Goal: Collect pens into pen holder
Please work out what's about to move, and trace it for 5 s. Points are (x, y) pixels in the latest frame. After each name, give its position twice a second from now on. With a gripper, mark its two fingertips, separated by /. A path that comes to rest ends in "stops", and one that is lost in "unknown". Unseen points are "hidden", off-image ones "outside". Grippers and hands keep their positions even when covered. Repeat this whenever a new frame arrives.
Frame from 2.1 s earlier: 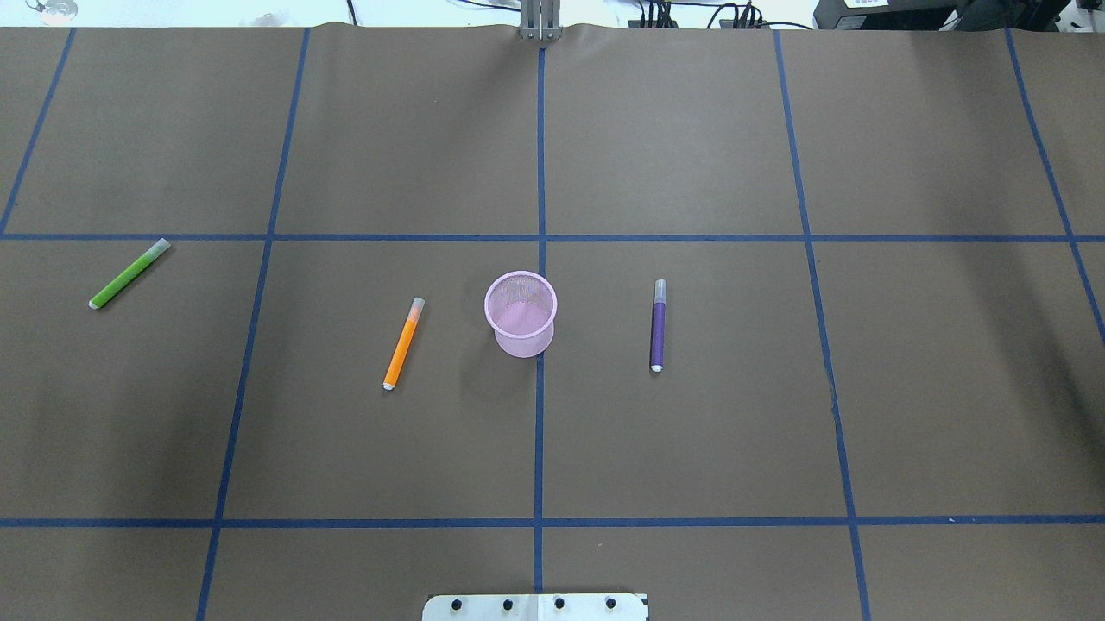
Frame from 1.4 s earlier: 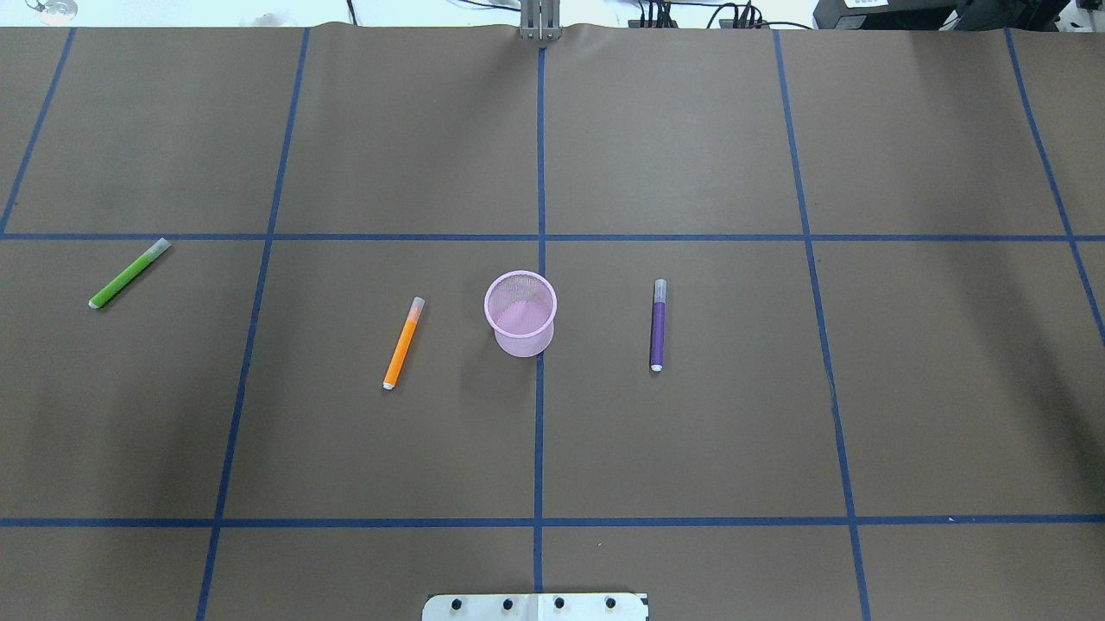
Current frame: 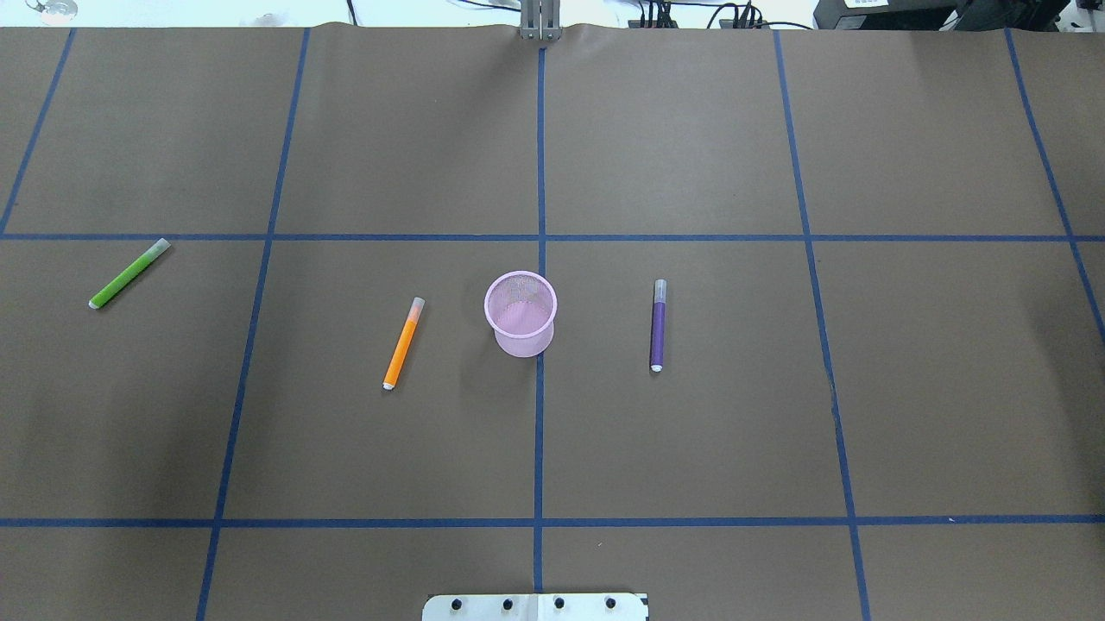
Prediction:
robot's right gripper: outside outside outside outside outside outside outside outside outside outside (1030, 177)/(1040, 177)

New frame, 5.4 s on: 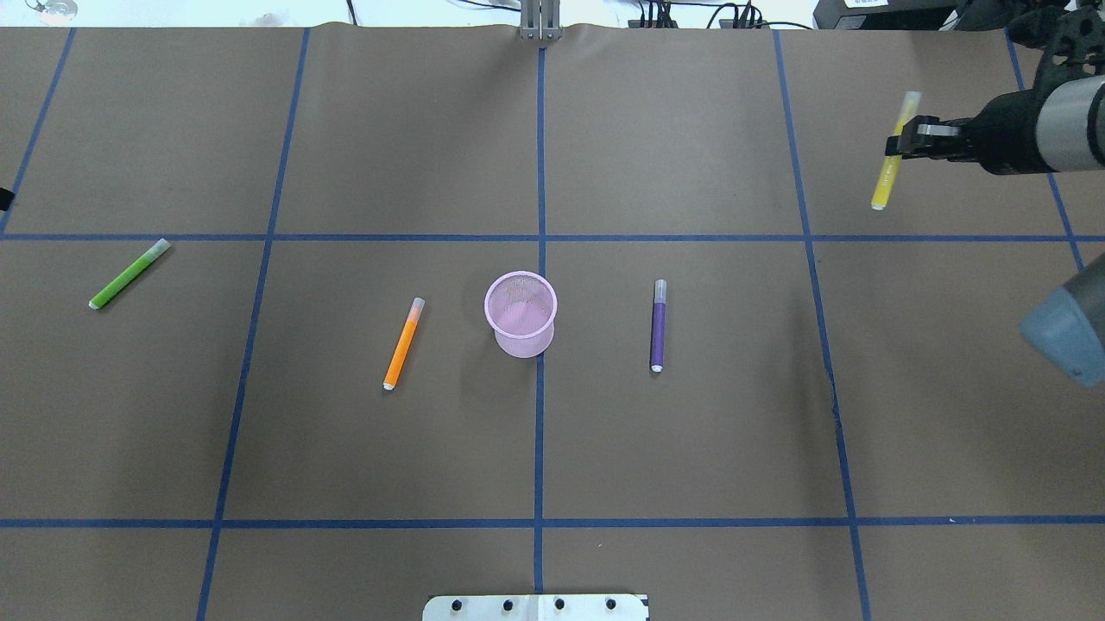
yellow pen: (896, 150) (750, 147) (638, 198) (531, 254) (520, 287) (519, 302) stops
green pen: (130, 274) (130, 274) (130, 274) (130, 274) (130, 274) (130, 274) (131, 274) (136, 273) (141, 272) (151, 267) (191, 247)
robot's left gripper: outside/(8, 204) (75, 194)/(126, 217) (75, 211)/(125, 235) (71, 213)/(123, 236) (65, 212)/(118, 236) (71, 217)/(120, 247) (123, 251)/(160, 286) (135, 260)/(160, 286) (141, 266)/(156, 282) (157, 260)/(164, 267) (202, 234)/(209, 241)
robot's right gripper: (890, 147)/(901, 149) (740, 139)/(751, 142) (573, 208)/(586, 211) (524, 250)/(537, 252) (524, 263)/(547, 266) (532, 242)/(596, 253) (635, 231)/(698, 244) (652, 229)/(716, 242) (653, 227)/(717, 241) (655, 228)/(720, 241) (668, 227)/(732, 240)

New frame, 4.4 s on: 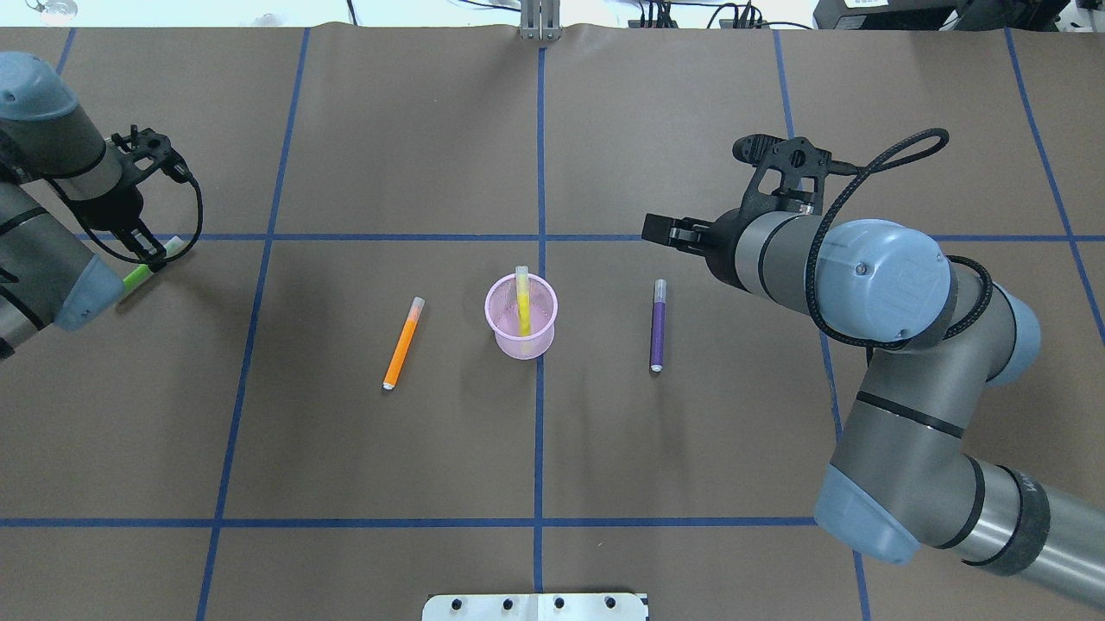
green pen: (145, 271) (173, 250) (300, 240) (436, 238) (515, 258) (523, 287) (521, 303) stops
robot's left gripper: (154, 262)/(161, 268) (185, 243)/(191, 249) (310, 225)/(319, 232) (440, 221)/(451, 229) (520, 244)/(530, 251) (542, 243)/(561, 257) (516, 223)/(565, 258) (469, 185)/(522, 217) (413, 167)/(473, 200) (409, 163)/(472, 196) (405, 155)/(469, 190)
robot's right gripper: (655, 228)/(719, 241) (662, 227)/(726, 241) (690, 230)/(754, 240) (707, 232)/(771, 240) (705, 230)/(768, 238) (705, 234)/(768, 242) (687, 260)/(746, 269) (663, 280)/(711, 291) (652, 289)/(697, 297) (636, 290)/(678, 298) (644, 303)/(677, 309)

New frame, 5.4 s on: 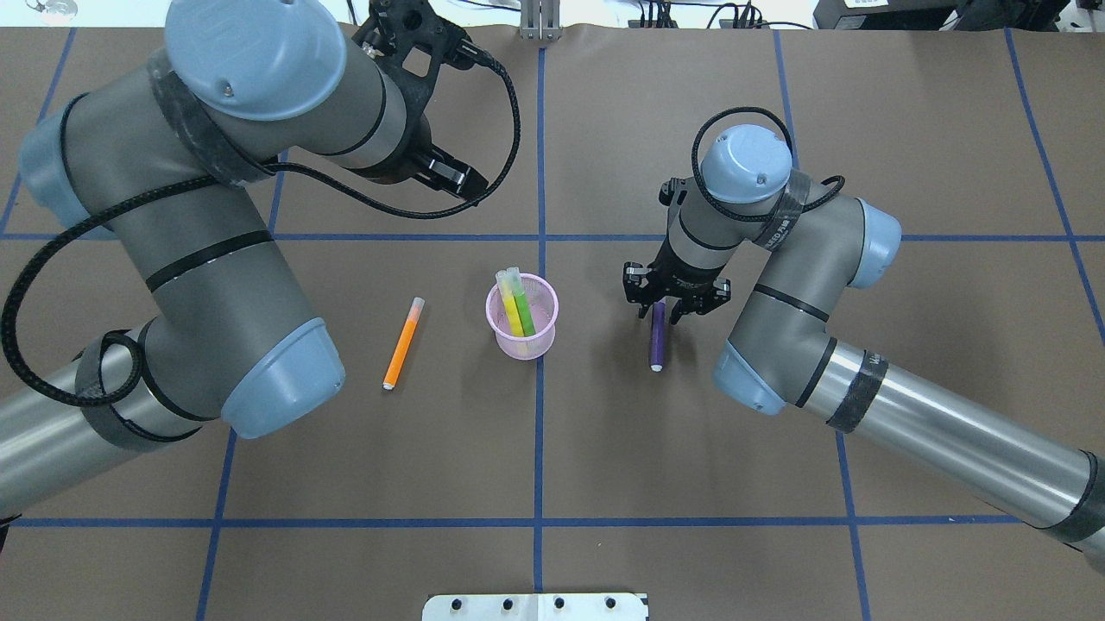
purple pen: (658, 326) (657, 326) (652, 312) (638, 257) (602, 193) (552, 259) (534, 291) (528, 302) stops
robot's left gripper: (401, 154)/(467, 189) (399, 154)/(465, 189) (395, 156)/(461, 191) (356, 172)/(420, 209) (299, 189)/(362, 229) (286, 193)/(348, 232) (286, 196)/(347, 235) (299, 226)/(359, 259) (347, 265)/(403, 289) (368, 306)/(421, 330) (378, 322)/(425, 343)
robot's right gripper: (642, 314)/(671, 319) (643, 324)/(665, 328) (648, 319)/(658, 321) (630, 260)/(641, 263) (599, 188)/(612, 193) (552, 235)/(565, 239) (536, 282)/(557, 286) (573, 248)/(643, 259) (733, 198)/(802, 205) (804, 184)/(871, 188) (807, 184)/(874, 189)

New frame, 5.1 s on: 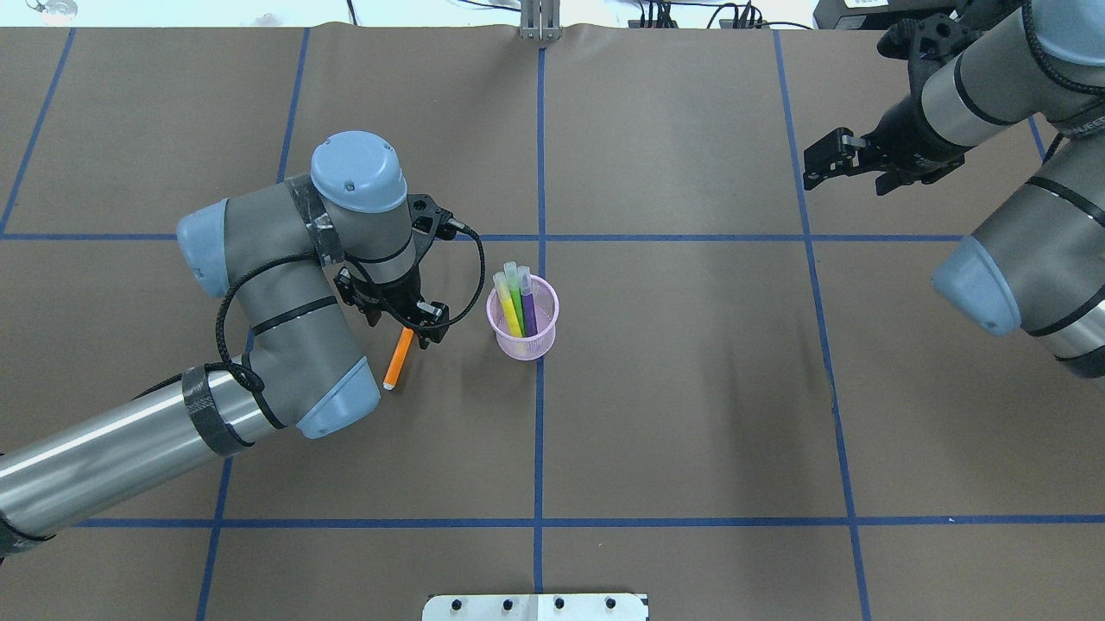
orange pen: (404, 343) (404, 343) (404, 343) (405, 343) (405, 342) (427, 297) (463, 239) (530, 242) (540, 260) (540, 280) (540, 300)
robot's left gripper: (380, 322)/(426, 343) (385, 323)/(428, 342) (390, 326)/(426, 342) (394, 329)/(423, 342) (404, 335)/(414, 340) (430, 289)/(441, 293) (460, 226)/(472, 231) (532, 230)/(544, 237) (544, 235)/(555, 243) (552, 255)/(564, 264) (532, 242)/(578, 277)

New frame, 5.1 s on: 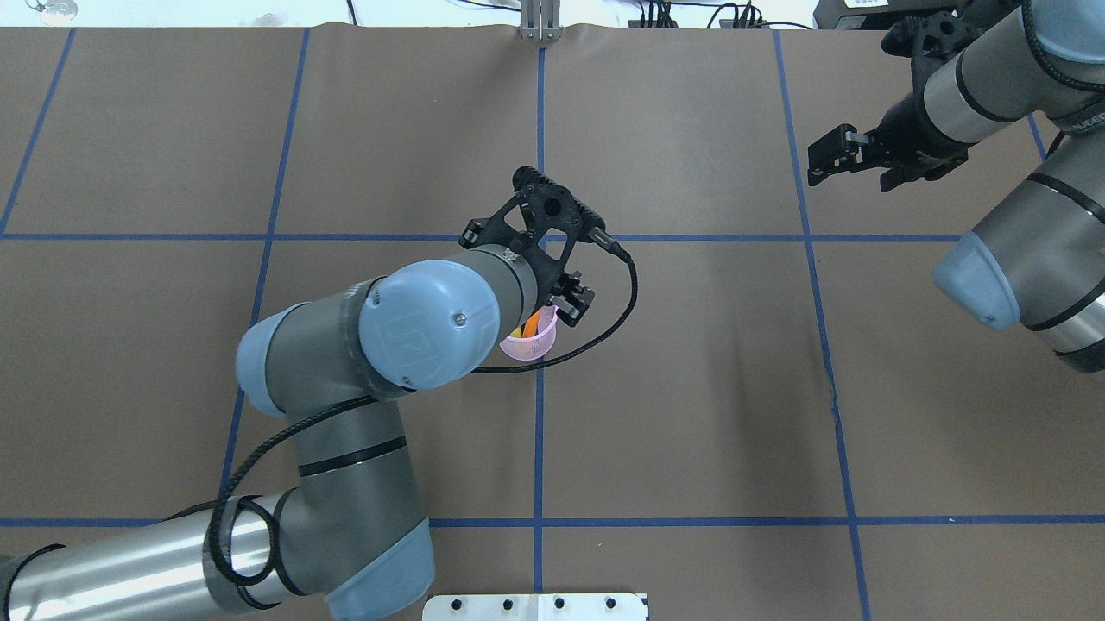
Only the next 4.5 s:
robot's left gripper: (522, 239)/(571, 276) (326, 227)/(379, 261) (46, 228)/(104, 247) outside outside outside outside outside outside outside
robot's right gripper: (812, 181)/(879, 186) (885, 173)/(953, 174) (1017, 165)/(1086, 167) outside outside outside outside outside outside outside

